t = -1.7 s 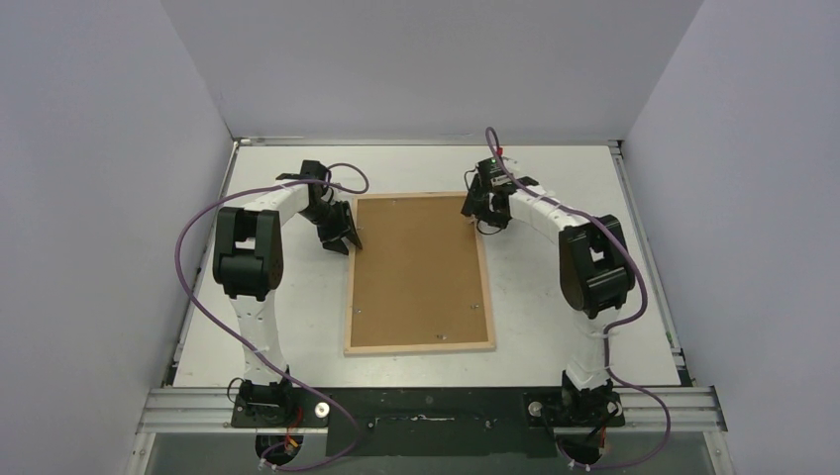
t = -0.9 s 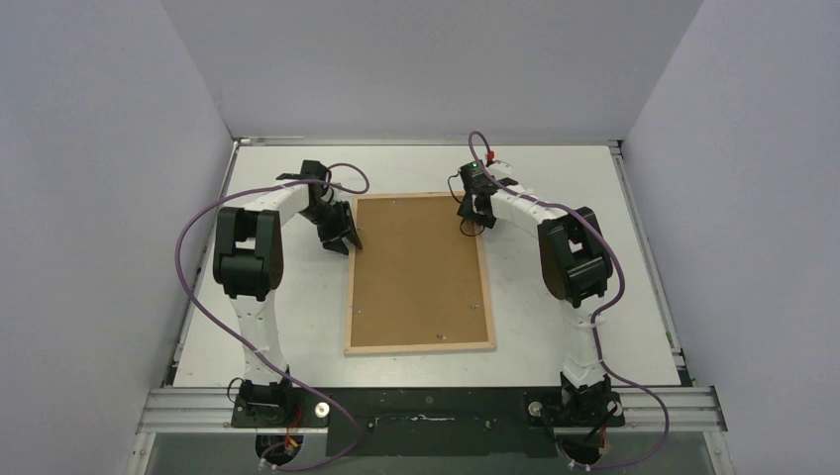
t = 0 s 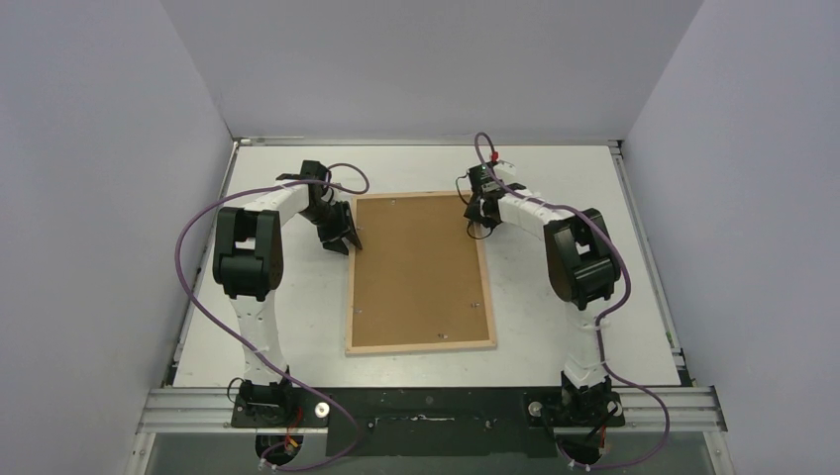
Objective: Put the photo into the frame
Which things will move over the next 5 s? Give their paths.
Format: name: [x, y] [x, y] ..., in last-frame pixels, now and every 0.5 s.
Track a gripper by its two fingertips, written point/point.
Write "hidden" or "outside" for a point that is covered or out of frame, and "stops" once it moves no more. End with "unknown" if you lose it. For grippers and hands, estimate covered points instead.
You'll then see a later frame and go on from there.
robot's left gripper: [350, 253]/[361, 248] [348, 251]/[367, 242] [339, 257]/[361, 248] [342, 274]/[357, 267] [351, 277]/[357, 274] stops
robot's right gripper: [472, 217]/[481, 220] [470, 199]/[492, 208] [494, 249]/[523, 255] [473, 285]/[501, 294] [472, 285]/[498, 295] [480, 278]/[505, 290] [476, 284]/[500, 296] [477, 290]/[497, 297] stops

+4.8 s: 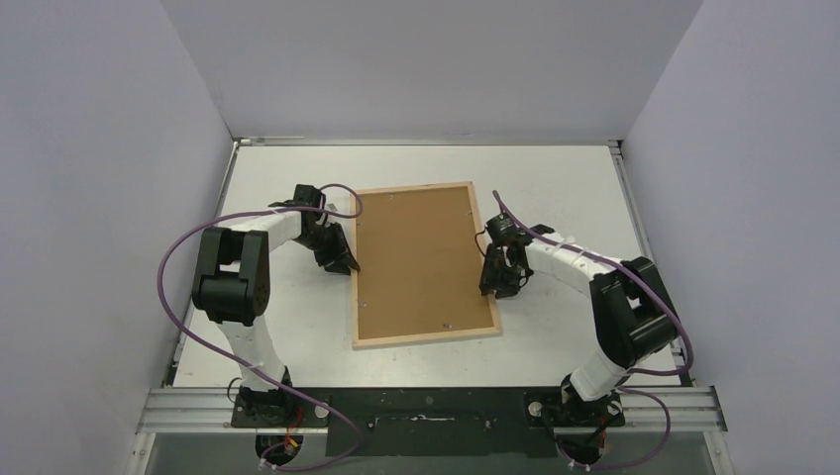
wooden picture frame: [420, 262] [419, 262] [419, 261] [418, 260] [414, 248] [412, 240] stops
robot's left gripper: [352, 271]/[358, 268] [352, 271]/[358, 268] [351, 270]/[357, 267] [344, 271]/[358, 262] [338, 271]/[355, 262] [329, 278]/[346, 270] [335, 285]/[346, 280] stops
robot's right gripper: [484, 292]/[497, 295] [479, 284]/[499, 290] [481, 278]/[496, 280] [484, 278]/[492, 278] [478, 264]/[485, 266] [467, 255]/[486, 262] [433, 256]/[447, 257] [419, 284]/[431, 283] [417, 293]/[427, 292] stops

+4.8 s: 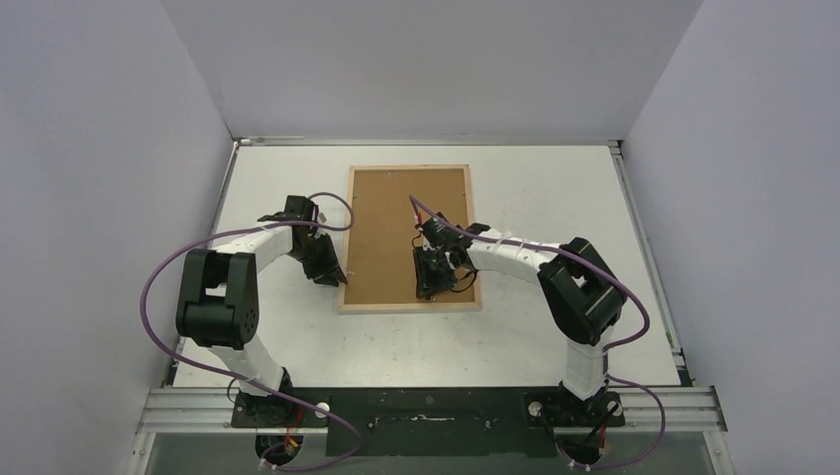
robot's right gripper: [418, 296]/[427, 294] [421, 300]/[429, 299] [425, 299]/[433, 299] [425, 299]/[435, 298] [430, 291]/[440, 291] [430, 295]/[440, 295] [427, 297]/[438, 297] [426, 298]/[436, 298] [426, 298]/[436, 298] [424, 300]/[434, 300] [432, 271]/[443, 271]

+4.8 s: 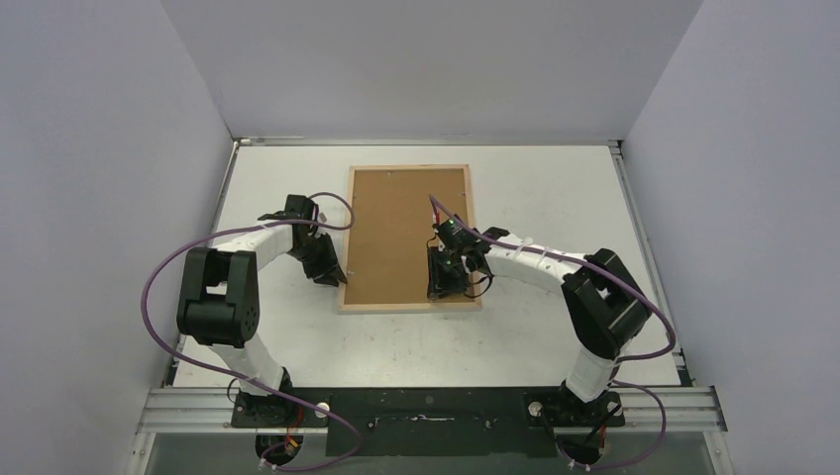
wooden picture frame: [409, 237] [412, 237] [415, 236] [423, 241] [432, 245] [432, 245] [432, 245] [432, 245] [432, 245] [432, 245] [436, 240]
robot's left gripper: [339, 283]/[345, 280] [338, 264]/[355, 256] [347, 254]/[353, 251] [369, 279]/[378, 276] [330, 242]/[349, 235] [273, 253]/[311, 233] [271, 261]/[307, 240] stops
robot's right gripper: [429, 294]/[440, 294] [440, 252]/[452, 251] [439, 250]/[451, 249] [445, 252]/[457, 252] [418, 246]/[434, 245] [372, 258]/[388, 255] [363, 262]/[374, 259] [364, 263]/[375, 259] [367, 265]/[379, 260] [369, 267]/[376, 263] [373, 259]/[380, 257]

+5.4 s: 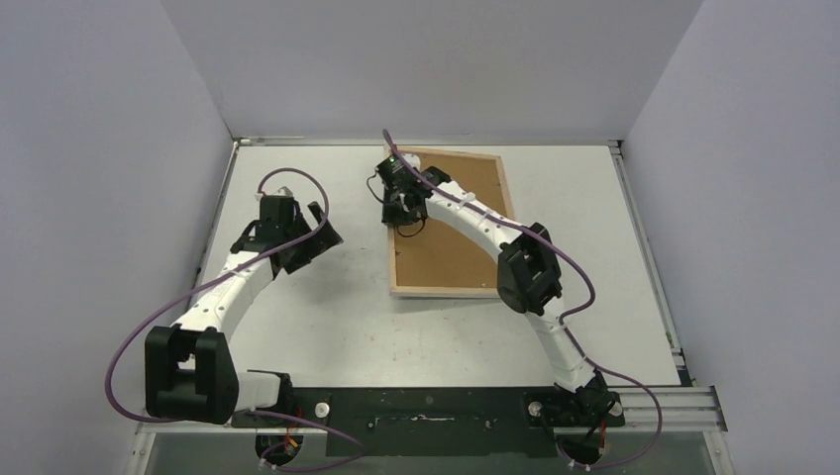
wooden picture frame: [450, 223] [448, 217] [447, 214] [443, 210] [439, 206] [435, 202] [438, 211] [446, 227] [452, 238] [457, 245] [462, 252]
robot's left gripper: [309, 259]/[341, 239] [371, 250]/[386, 241] [385, 245]/[393, 240] [388, 246]/[393, 243] [382, 227]/[387, 224] [366, 201]/[374, 203] [374, 195]/[382, 201] [379, 197]/[386, 205] [385, 200]/[392, 208] [384, 208]/[391, 216] [391, 213]/[397, 222]
robot's right gripper: [386, 223]/[393, 223] [382, 211]/[388, 212] [383, 202]/[389, 205] [381, 196]/[387, 199] [390, 175]/[410, 184] [426, 129]/[455, 148] [427, 143]/[454, 164] [439, 140]/[465, 161] [447, 147]/[474, 169] [438, 164]/[463, 183] [447, 180]/[463, 192]

